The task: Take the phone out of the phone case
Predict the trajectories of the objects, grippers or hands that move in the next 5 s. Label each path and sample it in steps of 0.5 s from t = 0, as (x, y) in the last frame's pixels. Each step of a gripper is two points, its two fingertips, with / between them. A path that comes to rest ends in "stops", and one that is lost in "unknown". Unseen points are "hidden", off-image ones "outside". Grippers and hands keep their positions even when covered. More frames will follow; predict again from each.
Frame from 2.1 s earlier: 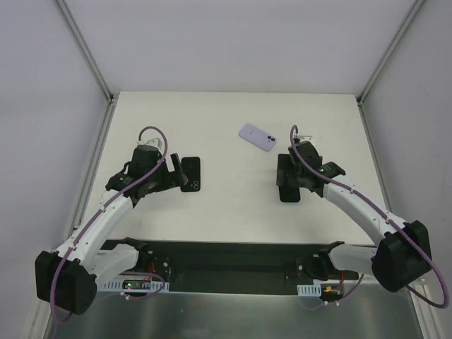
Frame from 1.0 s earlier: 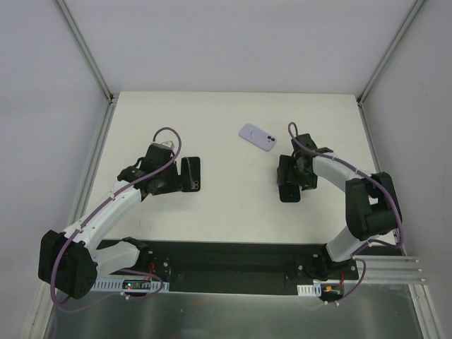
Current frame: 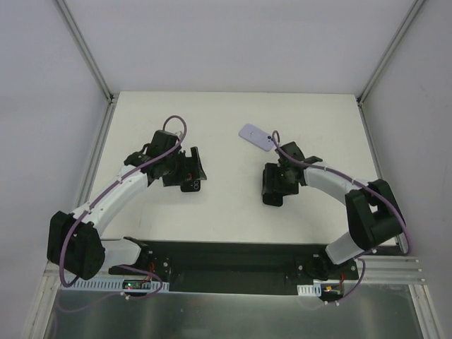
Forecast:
black phone in dark case: (273, 187) (258, 198) (242, 209) (242, 209) (242, 209) (242, 209) (241, 208) (246, 206) (248, 204) (247, 199) (247, 198)
robot's left gripper: (184, 182)/(206, 177) (216, 184)/(234, 177) (218, 187)/(236, 177) (195, 182)/(212, 170) (194, 186)/(211, 174) (194, 187)/(211, 175) (200, 195)/(218, 185) (214, 199)/(232, 189) (227, 199)/(242, 188) (237, 200)/(247, 189) (244, 193)/(245, 192)
robot's right gripper: (264, 193)/(280, 194) (246, 199)/(260, 198) (242, 204)/(263, 202) (228, 218)/(249, 212) (230, 217)/(252, 210) (233, 219)/(255, 213) (234, 218)/(251, 213) (238, 214)/(256, 209) (241, 213)/(258, 210) (238, 209)/(255, 207) (237, 207)/(258, 205)

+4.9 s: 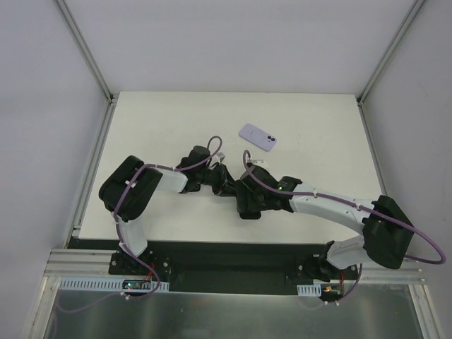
black phone in dark case: (248, 198) (238, 196) (236, 194) (245, 192) (254, 171) (242, 161) (238, 152) (236, 152) (233, 157) stops
robot's left gripper: (244, 193)/(244, 193) (242, 191)/(242, 191) (238, 191)/(239, 191) (224, 187)/(239, 173) (215, 174)/(227, 163) (223, 171)/(229, 161) (229, 157)/(229, 147) (232, 151)/(231, 142) (231, 146)/(231, 146) stops
robot's right gripper: (238, 207)/(257, 206) (233, 209)/(254, 198) (244, 207)/(248, 204) (255, 197)/(256, 196) (260, 180)/(261, 180) (252, 164)/(252, 164) (249, 161)/(249, 162) (245, 162)/(245, 163) (242, 165)/(242, 167) (246, 167)/(245, 169) (247, 170)/(247, 170)

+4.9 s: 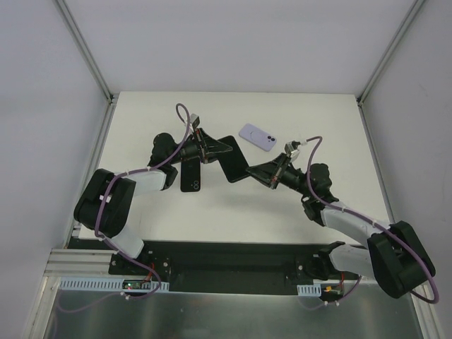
black phone in dark case: (233, 159) (230, 157) (223, 153) (222, 161) (221, 165) (221, 166) (220, 166) (218, 165) (217, 163) stops
robot's left gripper: (231, 148)/(231, 147) (229, 145)/(229, 145) (223, 142)/(223, 142) (222, 150)/(222, 150) (221, 154)/(222, 154) (221, 155)/(222, 154) (220, 155)/(220, 154) (219, 154)/(219, 153) (217, 151)/(218, 151) stops
robot's right gripper: (246, 169)/(246, 170) (245, 168)/(245, 169) (234, 164)/(235, 168) (247, 174)/(263, 171) (244, 179)/(261, 173) (237, 177)/(254, 170) (237, 176)/(253, 170) (235, 176)/(250, 172) (235, 173)/(248, 170) (230, 173)/(243, 172) (230, 174)/(240, 174)

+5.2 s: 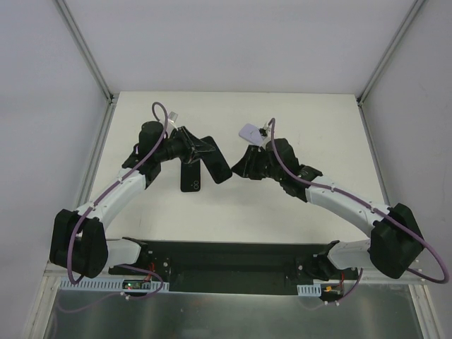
black phone in dark case: (215, 160) (217, 158) (221, 155) (223, 154) (224, 153) (224, 151) (225, 147) (226, 161) (223, 174) stops
robot's left gripper: (214, 149)/(215, 147) (215, 147)/(215, 146) (219, 144)/(220, 142) (222, 143)/(222, 141) (224, 139)/(224, 137) (226, 144)/(226, 135) (228, 143)/(228, 143) (232, 164)/(232, 163) (228, 171)/(228, 171) stops
robot's right gripper: (232, 171)/(238, 172) (233, 170)/(233, 170) (236, 168)/(245, 173) (235, 171)/(237, 174) (233, 169)/(234, 170) (234, 169)/(234, 170) (234, 162)/(234, 163) (250, 132)/(265, 134) (245, 156)/(260, 154) (237, 160)/(252, 157) (236, 154)/(250, 151)

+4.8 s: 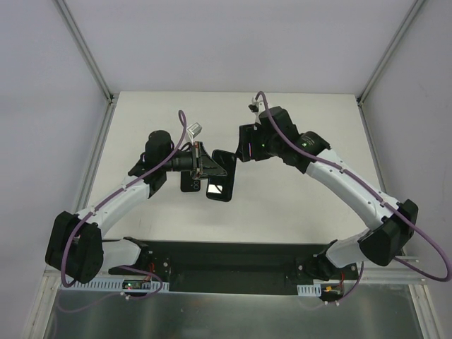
black phone in dark case: (222, 175) (220, 177) (217, 175) (217, 172) (218, 165) (218, 169) (219, 172) stops
robot's left gripper: (227, 173)/(227, 172) (225, 174)/(225, 173) (222, 171)/(223, 171) (222, 170)/(223, 170) (222, 159)/(222, 159) (223, 165)/(223, 165) (225, 170)/(225, 171) stops
robot's right gripper: (237, 153)/(252, 151) (233, 155)/(247, 152) (229, 154)/(239, 154) (231, 154)/(242, 152) (251, 177)/(261, 176) (255, 147)/(266, 149) (252, 139)/(260, 142) (247, 148)/(255, 148) (241, 150)/(250, 150) (240, 150)/(249, 148) (232, 150)/(243, 148)

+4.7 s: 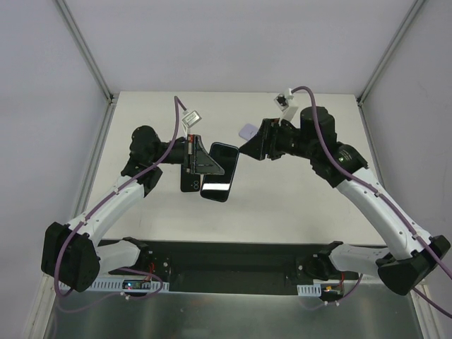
black phone in dark case: (220, 172) (218, 174) (216, 178) (216, 181) (222, 180) (233, 180) (240, 184) (247, 188) (246, 191) stops
robot's left gripper: (225, 170)/(225, 170) (225, 168)/(224, 168) (223, 174)/(223, 174) (222, 180)/(222, 181) (232, 174)/(231, 174) (232, 163)/(240, 160) (231, 180)/(247, 180) (236, 178)/(253, 180) (238, 177)/(254, 182) (239, 178)/(250, 182) (234, 178)/(241, 181)
robot's right gripper: (239, 149)/(249, 147) (230, 150)/(240, 149) (227, 162)/(231, 161) (220, 175)/(222, 174) (230, 172)/(231, 172) (247, 180)/(249, 181) (255, 180)/(256, 181) (254, 182)/(256, 183) (254, 184)/(256, 185) stops

